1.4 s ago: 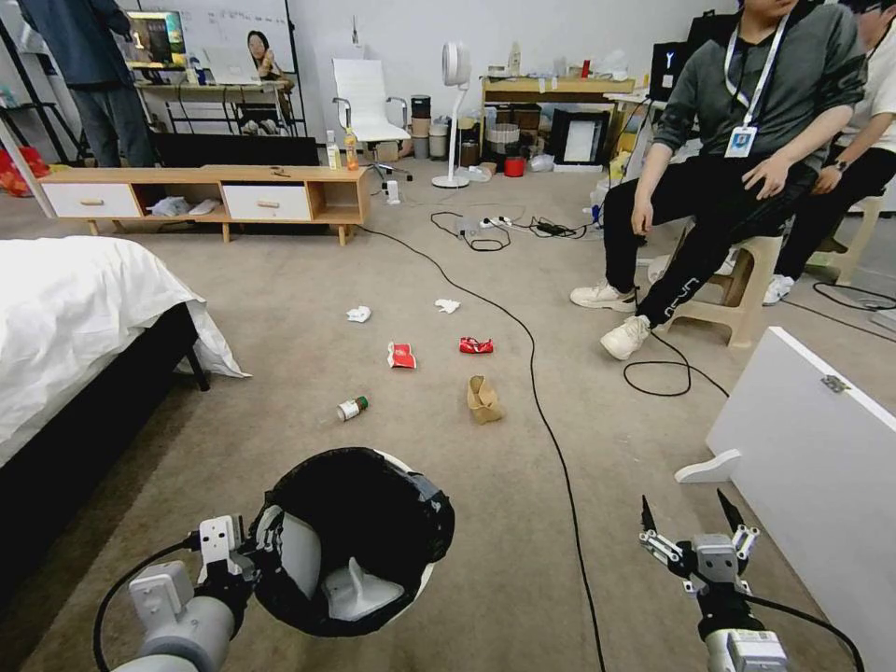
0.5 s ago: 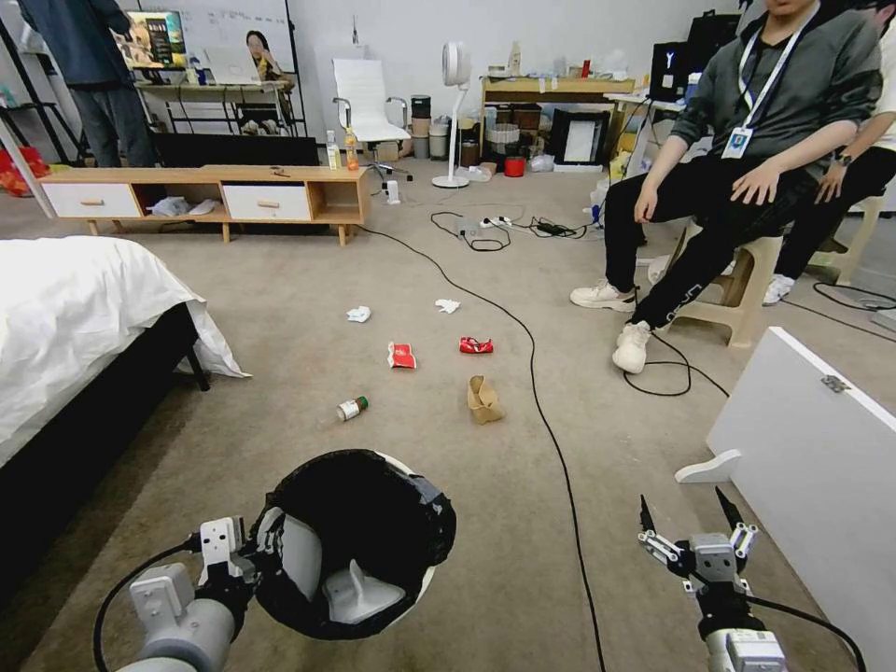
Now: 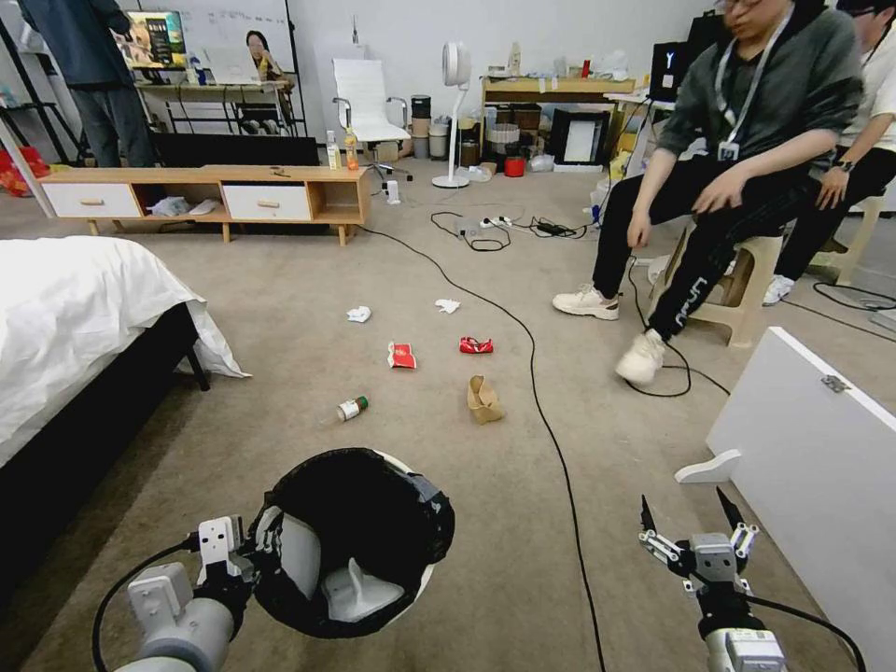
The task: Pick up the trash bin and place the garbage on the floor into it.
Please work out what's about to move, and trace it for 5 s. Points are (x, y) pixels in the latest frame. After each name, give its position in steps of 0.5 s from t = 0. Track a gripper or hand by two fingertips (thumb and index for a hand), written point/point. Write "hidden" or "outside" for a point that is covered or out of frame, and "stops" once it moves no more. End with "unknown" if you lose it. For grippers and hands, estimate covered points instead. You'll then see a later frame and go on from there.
brown paper bag: (484, 400) (484, 404) (484, 407) (484, 414) (488, 422) (499, 432) (518, 444) (545, 461) (576, 495) (595, 536) (603, 558)
clear bottle with green cap: (346, 412) (345, 415) (343, 419) (340, 425) (341, 434) (350, 444) (363, 456) (383, 474) hidden hidden hidden
long black cable: (538, 403) (560, 390) (582, 376) (611, 367) (632, 364) (643, 366) (670, 367) (694, 368) (729, 370) (757, 377) (769, 388)
hand on the left: (645, 241)/(636, 248) (628, 256)/(619, 264) (612, 271)/(602, 279) (632, 260)/(620, 268) (658, 242)/(644, 253) (673, 240)/(657, 251) (698, 242)/(683, 252) (733, 239)/(717, 249) (776, 250)/(757, 260) (812, 273)/(789, 283) (829, 286)/(805, 297)
hand on the right: (701, 195)/(693, 210) (683, 203)/(675, 217) (665, 211)/(658, 224) (729, 192)/(722, 205) (793, 158)/(786, 169) (798, 176)/(792, 191) (775, 225)/(770, 246) (778, 243)/(773, 259) (816, 251)/(810, 262) (853, 267)/(846, 277) (869, 280)/(863, 291)

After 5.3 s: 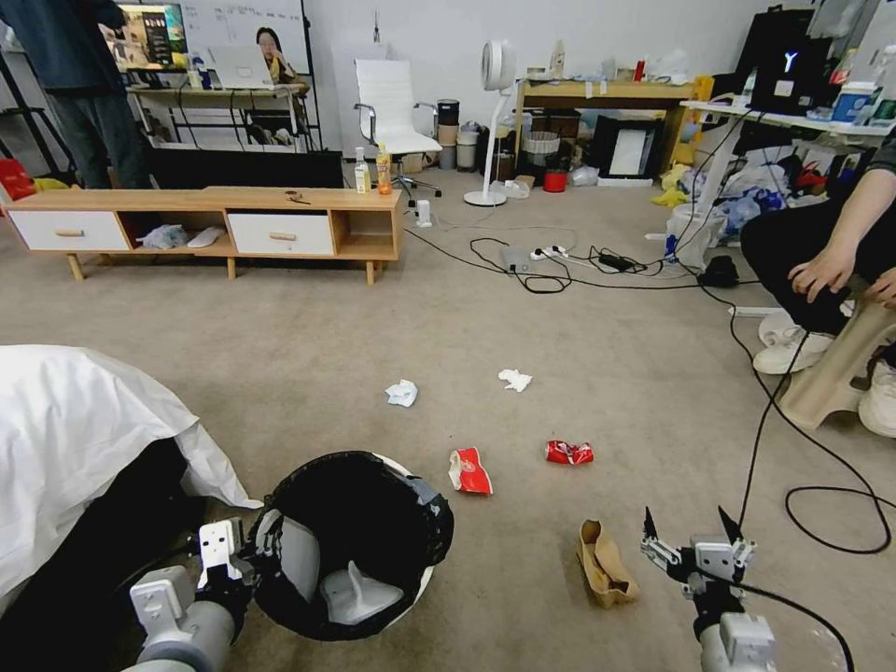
trash bin with black liner: (351, 546) (364, 552) (376, 559) (378, 561) (376, 559) (375, 558) (373, 554) (363, 532) (364, 494) (391, 472) (427, 456)
brown paper bag: (606, 564) (606, 564) (606, 564) (606, 564) (608, 565) (616, 567) (633, 542) (654, 412) (577, 333) (489, 331) (436, 367)
long black cable: (774, 395) (774, 395) (774, 395) (775, 395) (778, 395) (780, 395) (781, 395) (786, 395) (795, 395) (806, 395) (819, 395)
hand on the left: (836, 290)/(811, 301) (835, 288)/(809, 299) (833, 286)/(808, 296) (834, 288)/(808, 298) (834, 290)/(808, 300) (836, 290)/(811, 301) (836, 289)/(812, 299) (836, 286)/(816, 294) (837, 288)/(818, 298) (844, 287)/(827, 299) (853, 283)/(839, 294)
hand on the right: (874, 287)/(868, 297) outside outside outside outside outside outside outside outside (867, 277)/(846, 295) (868, 281)/(850, 293)
robot's left gripper: (274, 522)/(279, 521) (272, 520)/(276, 519) (297, 529)/(301, 529) (301, 534)/(305, 533) (302, 534)/(306, 533) (301, 533)/(305, 532) (300, 532)/(304, 531) (291, 510)/(295, 509) (289, 465)/(293, 464) (329, 446)/(332, 446) (370, 425)/(373, 425)
robot's right gripper: (723, 510)/(648, 509) (665, 543)/(608, 534) (618, 562)/(570, 553) (617, 548)/(570, 546) (628, 559)/(587, 560) (619, 568)/(603, 568) (627, 547)/(627, 547) (653, 391)/(652, 391) (551, 322)/(551, 322) (470, 325)/(470, 325) (421, 360)/(420, 361)

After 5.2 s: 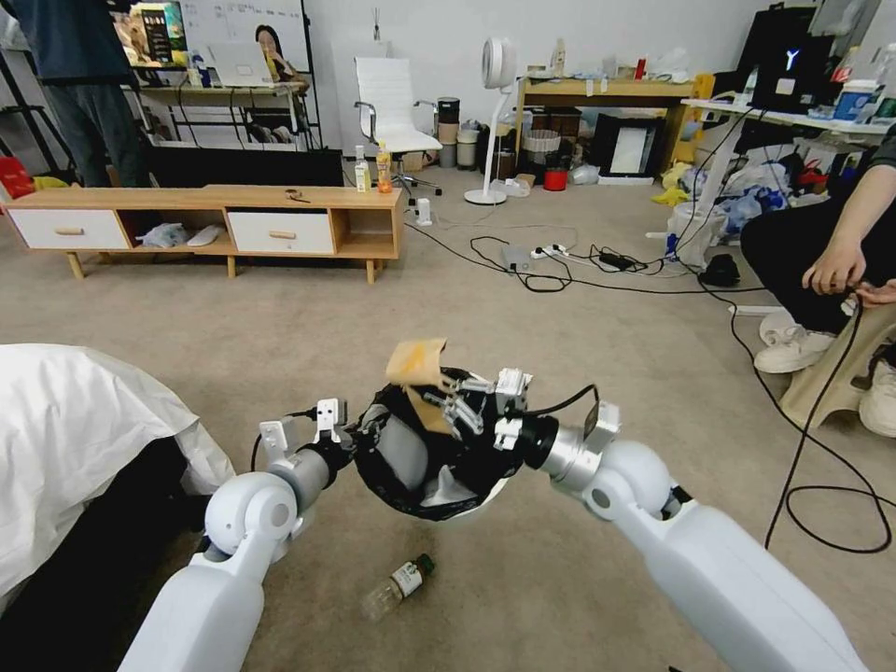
trash bin with black liner: (437, 447) (444, 445) (441, 448) (433, 454) (411, 450) (386, 439) (377, 423) (380, 424) (385, 424) (391, 425) (395, 427)
brown paper bag: (423, 386) (412, 414) (416, 419) (434, 442) (407, 436) (378, 425) (369, 413) (372, 414) (377, 413) (382, 413) (386, 415)
clear bottle with green cap: (398, 587) (398, 587) (398, 587) (398, 587) (398, 587) (398, 587) (398, 587) (403, 586) (426, 582) (444, 581) (446, 581)
long black cable: (820, 395) (832, 395) (827, 395) (830, 395) (828, 395) (826, 395) (825, 395) (837, 401) (869, 424) (864, 413) (866, 412)
hand on the left: (854, 284)/(840, 293) (850, 284)/(834, 293) (848, 284)/(833, 294) (848, 286)/(832, 295) (849, 286)/(832, 296) (849, 287)/(833, 297) (850, 288)/(833, 298) (863, 292)/(848, 302) (893, 304)/(878, 311) outside outside
robot's left gripper: (383, 417)/(386, 417) (391, 416)/(394, 416) (388, 418)/(391, 418) (384, 425)/(388, 425) (377, 427)/(380, 427) (319, 415)/(323, 414) (310, 405)/(313, 404) (310, 406)/(313, 405) (316, 405)/(319, 404) (320, 403)/(324, 403) (324, 405)/(327, 404)
robot's right gripper: (409, 383)/(409, 383) (400, 412)/(400, 413) (416, 397)/(401, 415) (441, 381)/(406, 418) (454, 366)/(417, 404) (579, 292)/(526, 314) (656, 376)/(598, 381) (622, 401)/(568, 405) (611, 413)/(559, 417) (609, 421)/(557, 424) (602, 446)/(550, 444)

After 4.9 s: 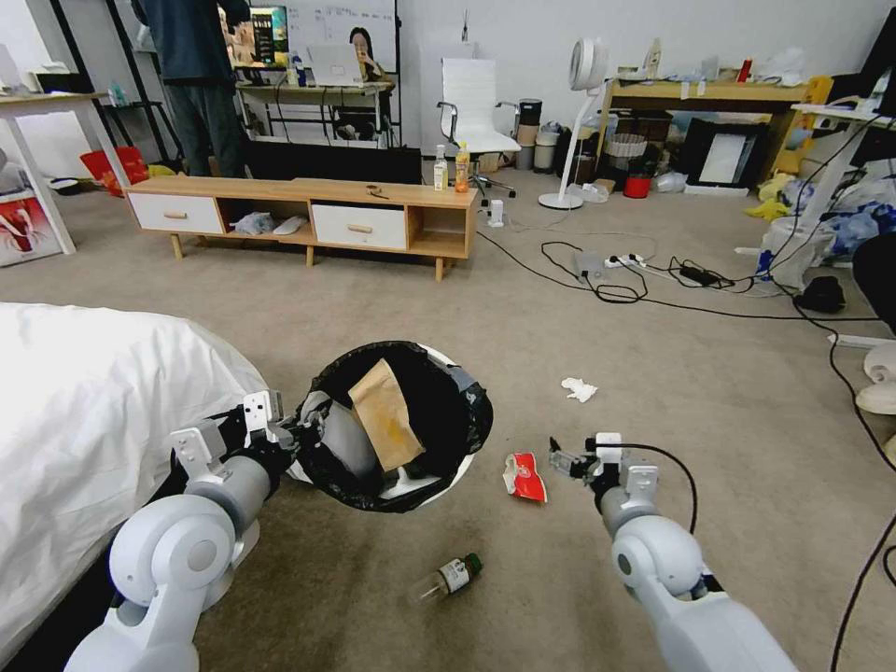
trash bin with black liner: (395, 427) (396, 428) (402, 428) (405, 430) (406, 433) (412, 433) (413, 435) (412, 439) stops
brown paper bag: (386, 414) (386, 417) (389, 414) (392, 416) (393, 419) (398, 419) (399, 421) (401, 425) stops
clear bottle with green cap: (444, 581) (454, 581) (494, 585) (493, 585) (497, 585) (505, 588) stops
long black cable: (864, 413) (872, 406) (756, 328) (756, 326) (763, 328) stops
robot's left gripper: (323, 405)/(327, 404) (323, 406)/(327, 405) (327, 403)/(331, 403) (329, 405)/(332, 405) (329, 407)/(332, 406) (334, 407)/(338, 406) (334, 409)/(338, 408) (336, 416)/(340, 415) stops
robot's right gripper: (606, 436)/(554, 436) (595, 460)/(543, 455) (598, 463)/(546, 458) (602, 463)/(549, 458) (621, 450)/(571, 457) (608, 433)/(567, 458) (571, 472)/(558, 521) (549, 499)/(548, 551) (533, 522)/(533, 574) (514, 530)/(510, 581) (505, 537)/(502, 588)

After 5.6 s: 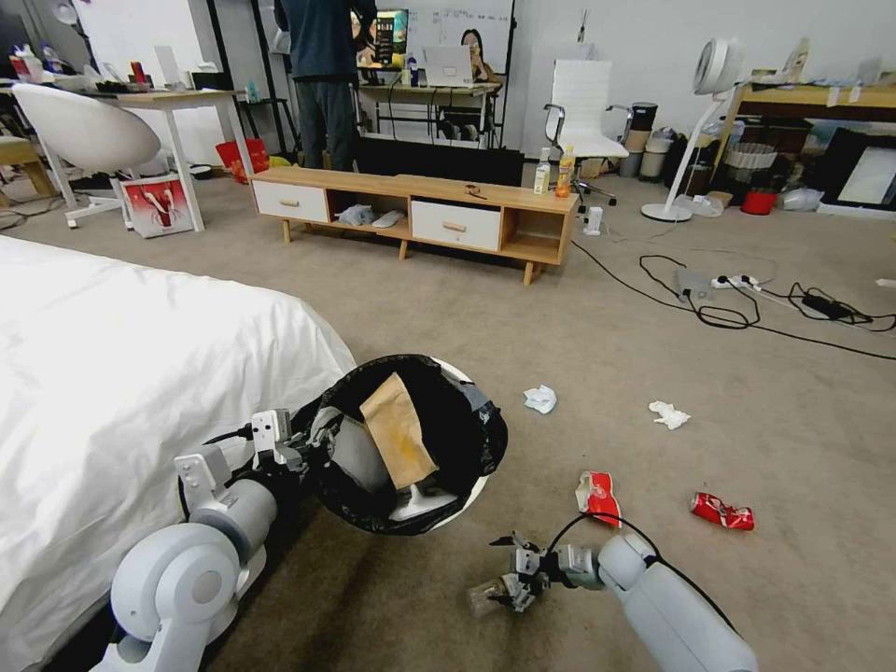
trash bin with black liner: (406, 445) (406, 445) (406, 445) (406, 449) (407, 449) (410, 459) (413, 471) (416, 483) (432, 496) (441, 504) (442, 503)
brown paper bag: (398, 431) (398, 431) (399, 431) (399, 435) (400, 435) (403, 445) (406, 457) (409, 468) (425, 480) (436, 487) (437, 486)
clear bottle with green cap: (507, 591) (507, 592) (508, 593) (509, 598) (512, 605) (553, 519) (603, 411) (616, 322) (539, 368) (490, 414) (484, 462)
robot's left gripper: (335, 420)/(339, 419) (335, 419)/(338, 419) (336, 419)/(339, 418) (336, 422)/(340, 422) (338, 424)/(342, 423) (339, 426)/(343, 426) (346, 447)/(349, 447) (349, 455)/(353, 454) (360, 464)/(363, 463) (388, 473)/(391, 472) (391, 472)/(395, 472)
robot's right gripper: (495, 548)/(493, 601) (491, 556)/(489, 610) (494, 565)/(492, 619) (495, 576)/(491, 618) (495, 599)/(493, 616) (516, 548)/(510, 562) (591, 413)/(580, 423) (608, 313)/(592, 326) (532, 331)/(518, 350) (451, 418)/(440, 439) (431, 453)/(421, 474)

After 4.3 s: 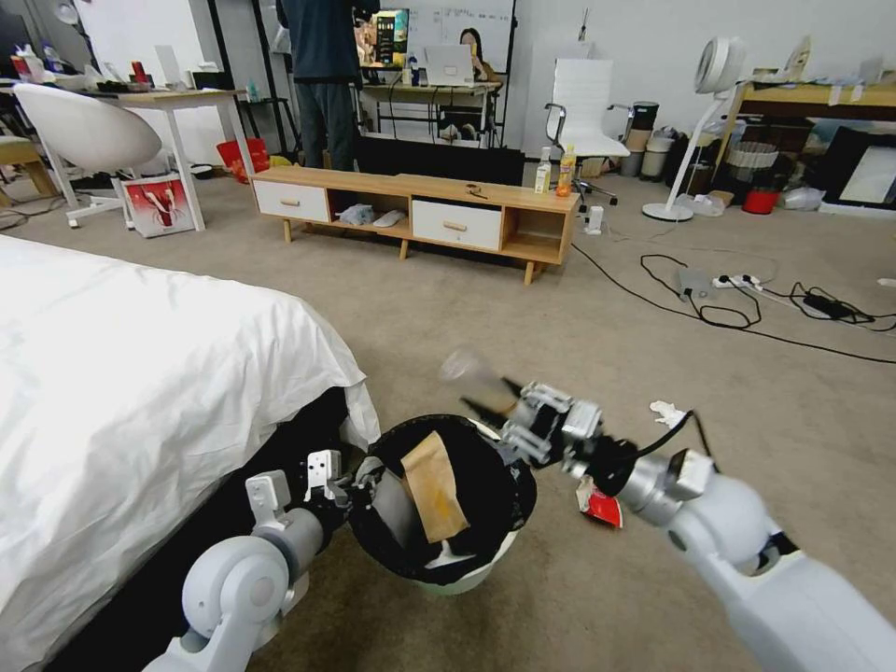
trash bin with black liner: (441, 504) (442, 503) (443, 503) (442, 501) (432, 490) (421, 480) (416, 471) (415, 468) (413, 463) (410, 460) (407, 458)
brown paper bag: (435, 487) (436, 487) (437, 486) (438, 485) (436, 480) (435, 475) (434, 468) (432, 465) (430, 461) (427, 457) (424, 455)
clear bottle with green cap: (493, 395) (487, 443) (481, 491) (475, 528) (470, 521) (465, 515) (463, 507) (462, 505) (460, 501) (457, 498) (454, 496)
robot's left gripper: (378, 471)/(381, 471) (395, 473)/(399, 473) (388, 471)/(391, 470) (378, 469)/(382, 469) (375, 468)/(379, 467) (364, 460)/(368, 459) (354, 444)/(358, 444) (351, 441)/(354, 441) (349, 438)/(353, 437) (346, 436)/(349, 435) (342, 435)/(346, 434)
robot's right gripper: (480, 384)/(468, 405) (434, 446)/(424, 467) (437, 454)/(427, 474) (455, 436)/(427, 486) (459, 424)/(423, 481) (541, 335)/(490, 373) (699, 401)/(630, 399) (712, 435)/(642, 429) (699, 438)/(631, 433) (681, 451)/(616, 448) (679, 457)/(614, 453)

